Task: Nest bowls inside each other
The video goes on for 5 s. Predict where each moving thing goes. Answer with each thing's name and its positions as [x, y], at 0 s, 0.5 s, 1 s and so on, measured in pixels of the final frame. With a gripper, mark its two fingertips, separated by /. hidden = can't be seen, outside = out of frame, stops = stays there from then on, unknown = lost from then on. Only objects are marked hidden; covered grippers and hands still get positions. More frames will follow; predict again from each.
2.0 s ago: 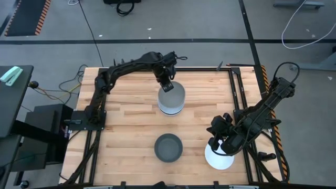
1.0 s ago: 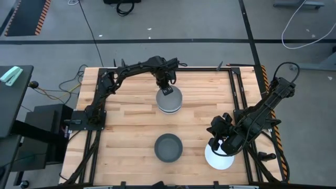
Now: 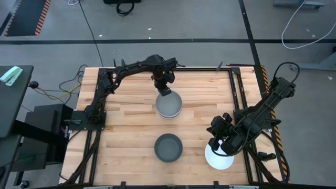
robot's left gripper: [163, 94]/[164, 95] [161, 88]/[162, 90] [159, 95]/[159, 96] [160, 94]/[160, 95] [161, 95]/[161, 95] [153, 100]/[153, 101] [151, 113]/[151, 113] [141, 114]/[141, 114] [136, 116]/[136, 117] stops
robot's right gripper: [207, 130]/[207, 129] [207, 129]/[207, 129] [207, 129]/[207, 129] [207, 129]/[207, 129] [207, 129]/[207, 129] [207, 129]/[207, 129] [212, 135]/[212, 134] [218, 134]/[219, 134] [226, 142]/[227, 141] [229, 152]/[231, 151] [231, 150]/[234, 149]

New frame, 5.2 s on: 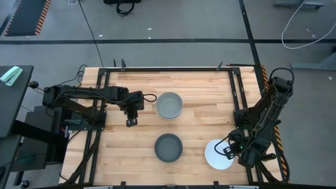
white bowl: [219, 154] [219, 154] [219, 154] [218, 154] [218, 154] [213, 150] [208, 140] [201, 125] [189, 114] [177, 103] [170, 99]
robot's left gripper: [137, 116]/[138, 117] [138, 116]/[138, 117] [138, 116]/[138, 117] [138, 116]/[138, 117] [138, 116]/[138, 117] [138, 116]/[138, 117] [139, 116]/[139, 116] [139, 116]/[139, 116] [139, 116]/[139, 117] [137, 115]/[137, 116] [131, 109]/[131, 109]
robot's right gripper: [232, 149]/[235, 148] [231, 149]/[234, 148] [230, 149]/[232, 147] [230, 147]/[230, 147] [226, 146]/[226, 146] [222, 142]/[222, 142] [215, 132]/[215, 132] [210, 113]/[210, 113] [198, 96]/[198, 96] [186, 90]/[186, 90] [178, 91]/[178, 91]

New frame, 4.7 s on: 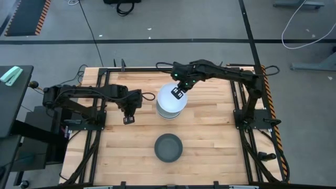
white bowl: [172, 98] [170, 99] [169, 102] [169, 103] stops
robot's left gripper: [133, 113]/[133, 113] [130, 105]/[130, 106] [127, 100]/[127, 100] [127, 100]/[127, 100] [127, 100]/[127, 100] [127, 100]/[127, 100] [127, 100]/[127, 100] [128, 99]/[128, 99] [129, 106]/[130, 107] stops
robot's right gripper: [181, 89]/[181, 89] [178, 91]/[178, 91] [177, 94]/[177, 94] [177, 97]/[177, 97] [175, 96]/[176, 96] [175, 97]/[177, 95] [175, 93]/[177, 91] [173, 101]/[174, 100] [176, 118]/[176, 117] [180, 134]/[181, 132] [183, 139]/[184, 136]

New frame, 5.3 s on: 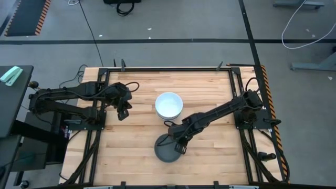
dark gray bowl: [169, 148] [169, 148] [172, 147] [177, 146] [182, 145] [184, 147] [185, 144] [179, 134] [173, 119] [167, 105] [167, 100]
robot's right gripper: [180, 143]/[181, 140] [179, 141]/[180, 138] [180, 141]/[181, 138] [183, 141]/[184, 138] [189, 140]/[190, 138] [188, 138]/[189, 138] [188, 133]/[188, 133] [180, 120]/[180, 120] [172, 91]/[172, 91] [171, 92]/[171, 92] [176, 96]/[176, 96]

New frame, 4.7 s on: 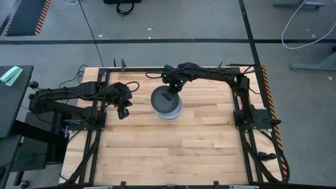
light gray bowl: [169, 107] [170, 107] [171, 107] [171, 106] [172, 106] [173, 105] [174, 104] stops
white bowl: [169, 105] [170, 105] [171, 105] [171, 105] [172, 104] [173, 104] [174, 103] stops
dark gray bowl: [165, 99] [168, 101] [171, 103] [172, 103] [172, 102] [173, 102] [174, 101] stops
pale white-rimmed bowl: [169, 108] [170, 108] [171, 108] [171, 108] [172, 108] [173, 107] [174, 106] stops
robot's right gripper: [171, 93]/[171, 93] [179, 97]/[179, 96] [179, 97]/[179, 96] [178, 98]/[180, 96] [179, 95]/[181, 93] [180, 90]/[183, 88] [180, 93]/[180, 92] [185, 93]/[185, 93] [171, 95]/[171, 95] [170, 102]/[170, 102] [170, 105]/[170, 105]

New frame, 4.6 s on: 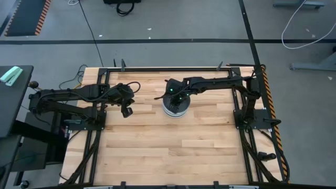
robot's left gripper: [134, 101]/[134, 101] [135, 100]/[135, 100] [135, 99]/[136, 99] [136, 100]/[137, 100] [142, 98]/[142, 99] [143, 97]/[143, 97] [139, 97]/[139, 97] [136, 99]/[136, 100] [139, 117]/[139, 118] [137, 117]/[137, 117] [139, 123]/[139, 124]
robot's right gripper: [171, 103]/[171, 103] [169, 105]/[169, 105] [169, 107]/[169, 107] [168, 103]/[168, 103] [171, 99]/[171, 99] [174, 96]/[174, 96] [184, 109]/[184, 109] [198, 130]/[198, 130] [212, 168]/[212, 167] [226, 172]/[226, 171] [238, 167]/[238, 167]

